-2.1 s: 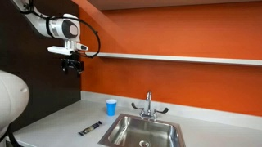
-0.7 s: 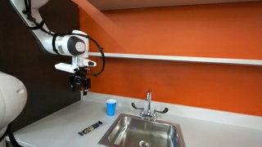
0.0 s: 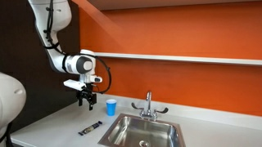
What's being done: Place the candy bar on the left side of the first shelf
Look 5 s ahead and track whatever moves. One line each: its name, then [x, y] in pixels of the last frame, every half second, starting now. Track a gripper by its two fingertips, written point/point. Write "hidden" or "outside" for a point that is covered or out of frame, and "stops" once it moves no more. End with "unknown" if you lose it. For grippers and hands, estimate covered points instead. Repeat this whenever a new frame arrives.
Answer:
dark-wrapped candy bar: [90, 128] [90, 128] [90, 128] [90, 128] [90, 128] [90, 128] [90, 128] [91, 128] [91, 129] [91, 128] [93, 123]
gripper: [91, 109]/[81, 106] [95, 116]/[85, 113] [96, 122]/[87, 118] [97, 126]/[87, 122] [96, 128]/[86, 124] [96, 130]/[86, 125] [96, 130]/[86, 126] [96, 131]/[86, 126] [93, 131]/[89, 129] [93, 131]/[90, 129] [95, 126]/[91, 124]

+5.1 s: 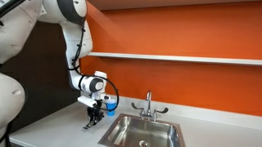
dark-wrapped candy bar: [93, 122] [88, 113] [83, 102] [77, 87] [75, 68] [80, 50] [88, 44] [96, 44] [102, 47] [106, 51] [109, 51]
gripper: [95, 125]/[92, 123] [91, 116]/[88, 114] [84, 106]/[80, 104] [78, 90]/[74, 89] [77, 69]/[72, 69] [82, 51]/[78, 51] [91, 42]/[86, 43] [99, 44]/[95, 45] [105, 48]/[101, 49] [110, 52]/[106, 52] [111, 52]/[108, 52]

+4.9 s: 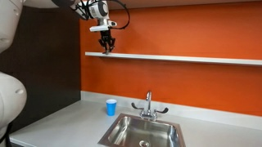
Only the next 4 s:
gripper: [111, 52]/[108, 52] [113, 53]/[109, 53] [115, 53]/[108, 53] [115, 49]/[106, 50] [110, 44]/[100, 45] [98, 42]/[88, 43] [87, 51]/[76, 53] [87, 72]/[75, 72] [97, 89]/[83, 88]

